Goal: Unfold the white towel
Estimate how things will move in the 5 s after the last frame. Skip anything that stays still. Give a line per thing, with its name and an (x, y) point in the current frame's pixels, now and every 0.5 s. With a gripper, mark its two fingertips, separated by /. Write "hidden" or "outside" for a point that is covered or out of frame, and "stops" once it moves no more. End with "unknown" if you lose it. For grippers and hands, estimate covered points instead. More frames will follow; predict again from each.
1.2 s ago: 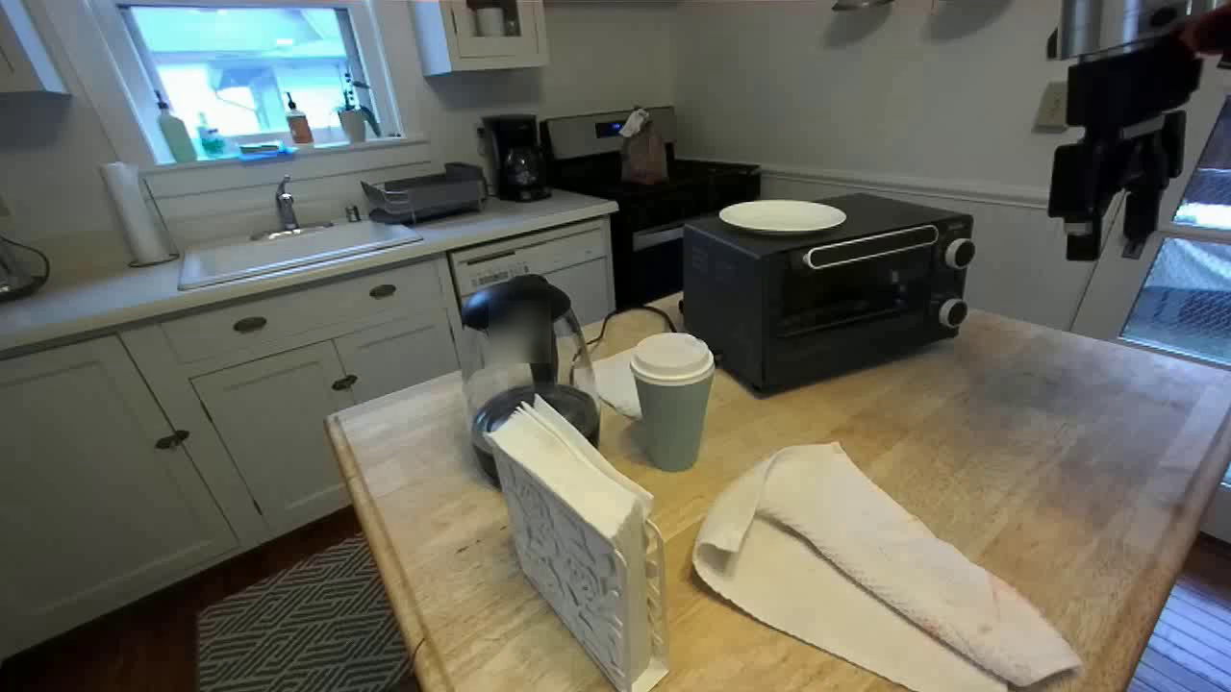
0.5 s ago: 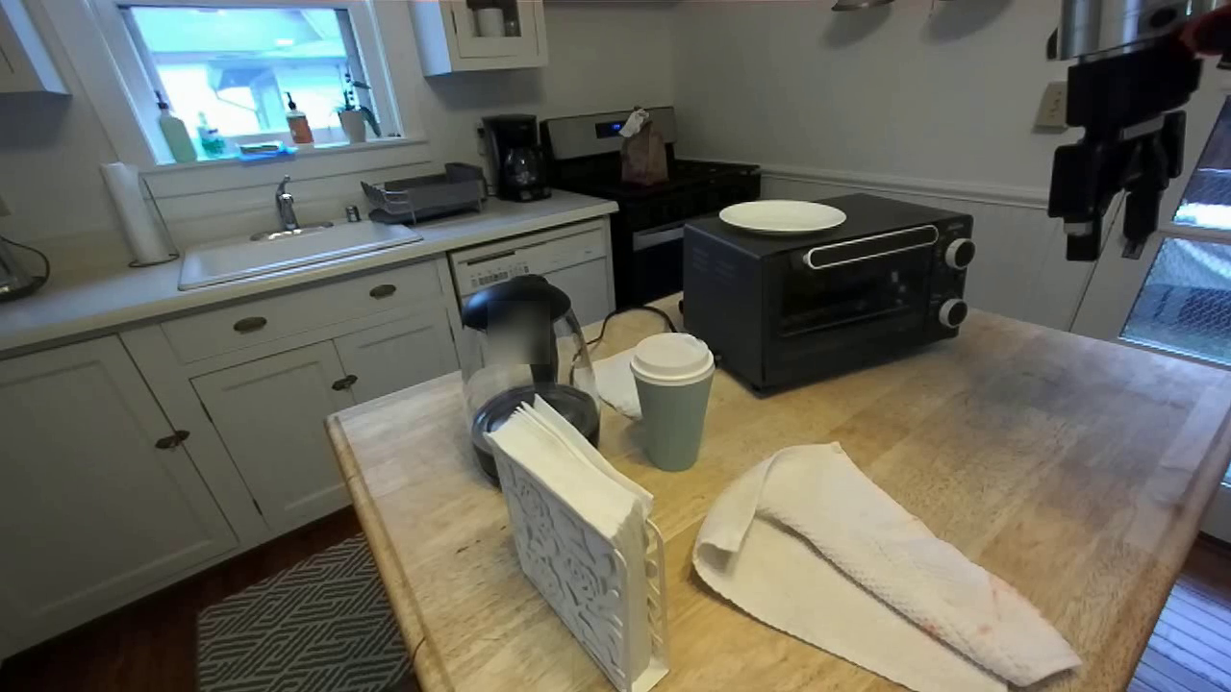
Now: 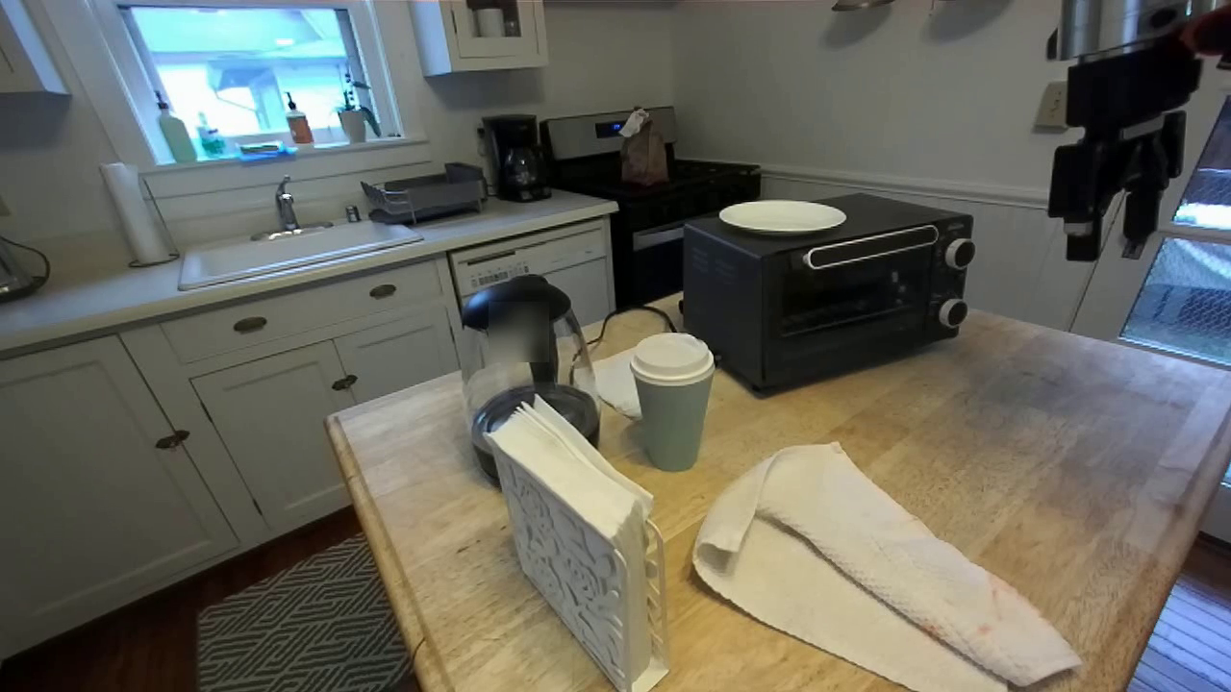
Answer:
white towel: (862, 573) (862, 573) (862, 573) (862, 573) (862, 573) (862, 573) (862, 573) (862, 573) (862, 573) (864, 564) (873, 516)
gripper: (1138, 232)/(1085, 259) (1136, 233)/(1083, 259) (1018, 312)/(986, 327) (971, 372)/(951, 384) (942, 384)/(917, 402) (894, 410)/(871, 437) (867, 426)/(846, 451) (849, 441)/(836, 456) (835, 445)/(823, 459) (823, 445)/(822, 447) (836, 339)/(836, 341)

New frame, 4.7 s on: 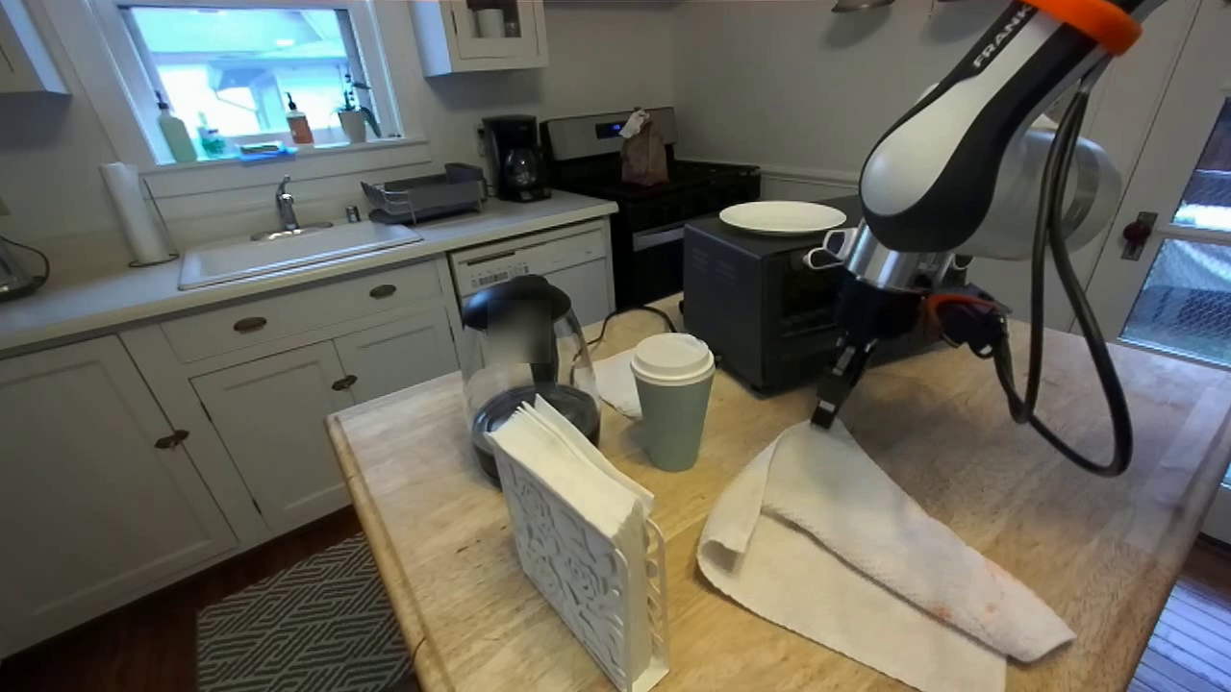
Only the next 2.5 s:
white towel: (866, 559) (876, 494) stops
gripper: (822, 422)/(821, 424) (854, 315)/(853, 320) (876, 310)/(876, 337) (901, 351)/(894, 392) (897, 424)/(880, 467) (879, 438)/(860, 473)

